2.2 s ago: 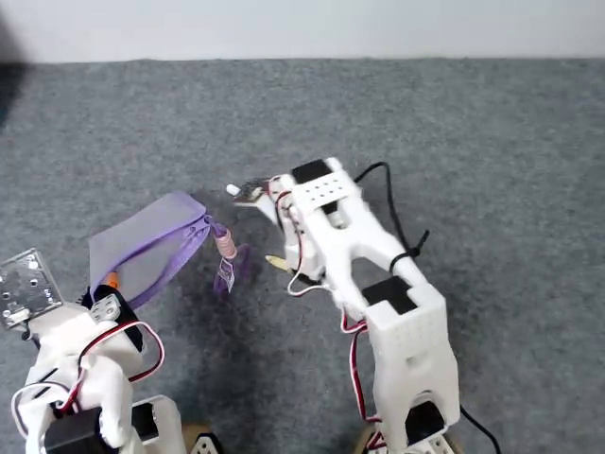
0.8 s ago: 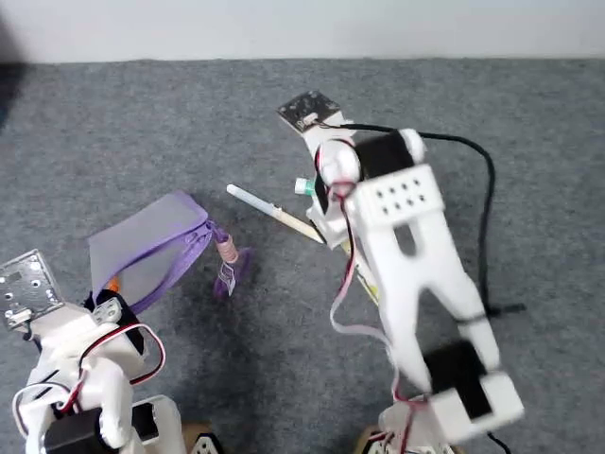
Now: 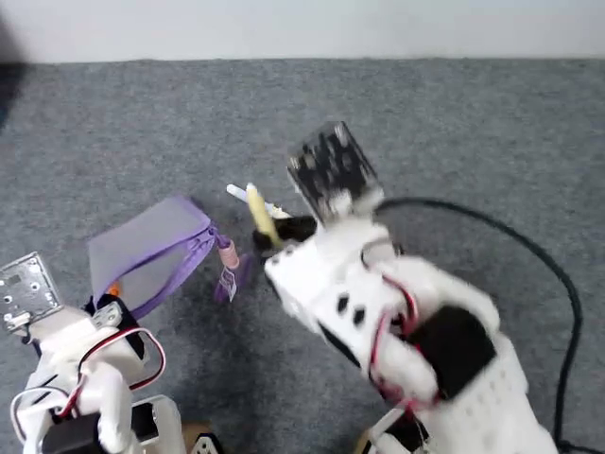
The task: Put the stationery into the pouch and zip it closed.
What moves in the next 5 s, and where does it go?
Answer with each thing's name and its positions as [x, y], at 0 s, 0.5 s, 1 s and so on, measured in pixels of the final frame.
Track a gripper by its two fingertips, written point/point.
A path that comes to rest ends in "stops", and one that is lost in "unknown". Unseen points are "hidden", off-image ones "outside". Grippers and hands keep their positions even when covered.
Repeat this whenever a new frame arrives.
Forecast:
purple mesh zip pouch: [147, 255] [142, 250] [153, 244] [155, 243] stops
yellow pen: [274, 241] [229, 236] [151, 219] [150, 237] [149, 255] [148, 266] stops
left gripper: [94, 297]/[104, 294] [83, 279]/[96, 275] [100, 274]/[114, 270] stops
right gripper: [254, 236]/[273, 225] [217, 232]/[241, 220] [139, 217]/[164, 200] [202, 197]/[225, 186] [265, 177]/[285, 172] [314, 206]/[334, 197] [281, 209]/[301, 193] [260, 209]/[277, 192] [255, 207]/[266, 195] [260, 198]/[269, 189] [280, 178]/[290, 170]

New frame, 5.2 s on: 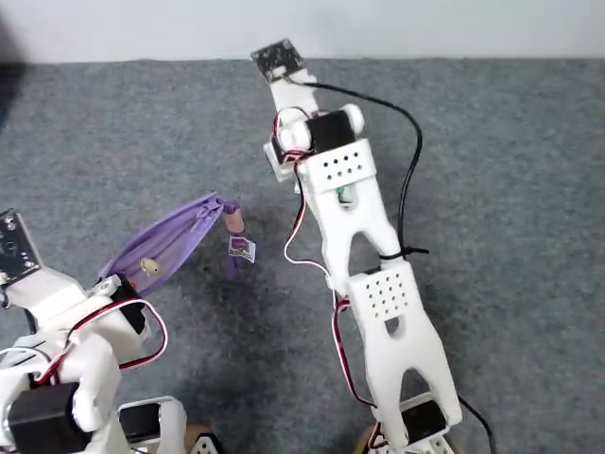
pale blue and cream pen: hidden [319, 213] [292, 231] [265, 248] [195, 214] [137, 194] [118, 201] [133, 223] [148, 245] [157, 258] [157, 258]
right gripper: [288, 170]/[299, 163] [293, 191]/[306, 183] [269, 218]/[286, 208] [245, 246]/[267, 233] [172, 212]/[195, 192] [112, 188]/[133, 169] [99, 194]/[118, 175] [134, 214]/[162, 185] [169, 233]/[205, 195] [214, 239]/[253, 197] [274, 223]/[306, 190]

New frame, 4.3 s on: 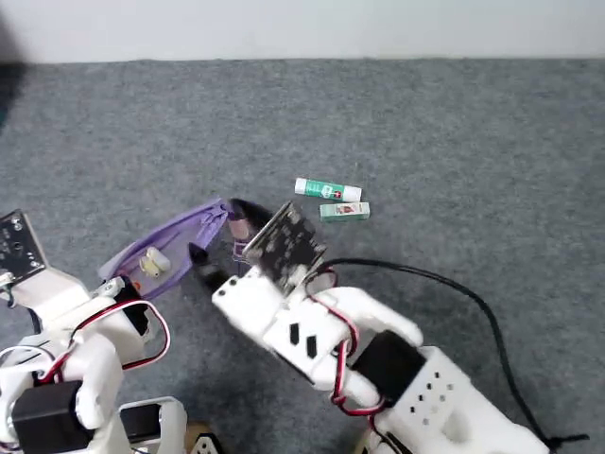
green and white glue stick: [328, 190] [328, 190] [328, 190] hidden hidden hidden hidden hidden [234, 261] [178, 241] [164, 236]
mint green eraser: [344, 211] hidden hidden hidden hidden hidden hidden hidden hidden [342, 224] [342, 224]
right gripper: [190, 245]/[232, 201] [250, 229]/[285, 193] [310, 214]/[338, 185] [313, 207]/[330, 180] [314, 201]/[326, 180] [305, 207]/[318, 191] [279, 232]/[299, 213] [254, 257]/[281, 235] [208, 265]/[238, 239] [146, 240]/[172, 213] [136, 234]/[160, 209]

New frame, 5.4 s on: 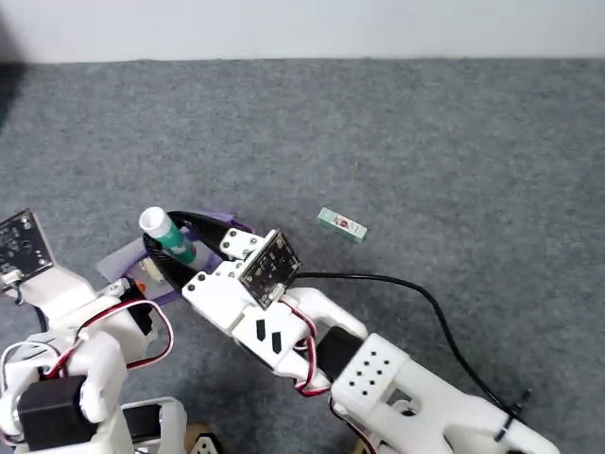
purple mesh zip pouch: [164, 254] [164, 253] [164, 253] [164, 253] [164, 253] [164, 253] [164, 253] [164, 253] [168, 236] stops
yellow pen: [149, 268] [146, 268] [146, 268] [146, 268] [146, 268] [146, 268] [146, 268] [146, 268] [145, 258] stops
pale blue and cream pen: hidden [157, 264] [157, 264] [157, 264] [157, 264] [157, 264] [157, 264] [157, 264] [154, 253] stops
mint green eraser: [342, 224] [342, 224] [342, 224] hidden hidden hidden hidden [341, 223] [324, 222] [223, 208] [172, 204]
left gripper: [113, 282]/[128, 278] [113, 283]/[128, 279] [113, 283]/[128, 279] [113, 283]/[128, 279] [113, 283]/[128, 279] [113, 283]/[128, 279] [113, 283]/[128, 279] [113, 282]/[128, 278] [115, 260]/[127, 258] [115, 255]/[127, 253] [115, 255]/[127, 253]
right gripper: [145, 236]/[168, 215] [181, 242]/[194, 229] [258, 216]/[271, 209] [311, 215]/[325, 205] [324, 227]/[338, 211] [326, 229]/[339, 212] [327, 230]/[339, 215] [328, 220]/[341, 208] [309, 214]/[327, 203] [199, 205]/[228, 192] [149, 200]/[176, 187]

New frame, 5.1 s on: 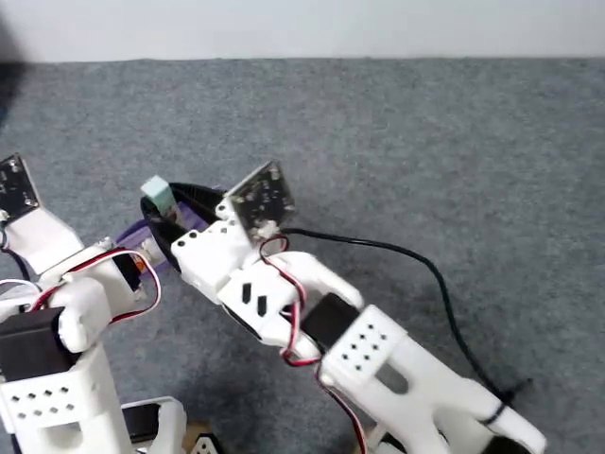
purple mesh zip pouch: [168, 233] [169, 234] [170, 234] [170, 233] [170, 232] [175, 235] [187, 244] [184, 246] [214, 243] [254, 240] [302, 241]
yellow pen: [145, 255] [145, 254] [145, 253] [145, 253] [145, 253] [148, 253] [164, 260] [167, 263] hidden hidden hidden
pale blue and cream pen: [153, 250] [152, 248] [151, 246] [151, 246] [151, 246] [154, 247] [173, 252] [181, 257] hidden hidden hidden
green and white glue stick: hidden hidden [162, 234] [162, 234] [162, 234] [165, 236] [185, 243] [197, 244] hidden hidden hidden
mint green eraser: [165, 203] [169, 227] [172, 238] [173, 236] [173, 235] [177, 236] [202, 242] [211, 239] hidden hidden hidden
left gripper: [115, 255]/[127, 253] [117, 255]/[128, 253] [117, 254]/[129, 253] [117, 254]/[129, 253] [117, 254]/[129, 253] [120, 255]/[132, 254] [123, 258]/[189, 246] [155, 278]/[196, 274] [180, 258]/[209, 256] [201, 227]/[227, 224] [253, 212]/[277, 214]
right gripper: [144, 200]/[169, 186] [176, 213]/[200, 195] [218, 229]/[242, 207] [233, 227]/[256, 207] [224, 215]/[244, 200] [233, 209]/[249, 196] [252, 214]/[267, 198] [251, 208]/[266, 189] [268, 243]/[285, 223] [292, 289]/[311, 269] [318, 324]/[339, 304]

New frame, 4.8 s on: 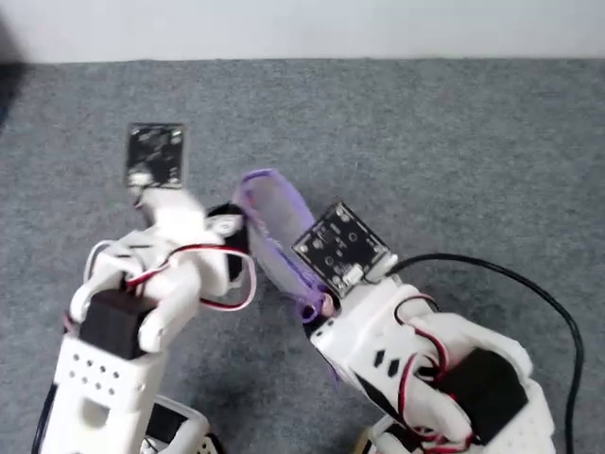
purple mesh zip pouch: [278, 238] [338, 244] [356, 238] [350, 228] [354, 223] [338, 206] [321, 189] [349, 195] [378, 205] [378, 196] [378, 189]
left gripper: [214, 209]/[237, 205] [312, 216]/[337, 226] [314, 237]/[362, 258] [299, 270]/[338, 292] [294, 287]/[334, 313] [292, 261]/[336, 281] [289, 235]/[338, 249] [277, 240]/[332, 263] [292, 247]/[356, 282] [312, 227]/[361, 265] [327, 211]/[365, 251]
right gripper: [306, 317]/[326, 296] [337, 335]/[359, 317] [343, 311]/[367, 296] [347, 282]/[371, 264] [365, 265]/[389, 247] [365, 259]/[388, 247] [365, 253]/[387, 246] [366, 257]/[387, 249] stops

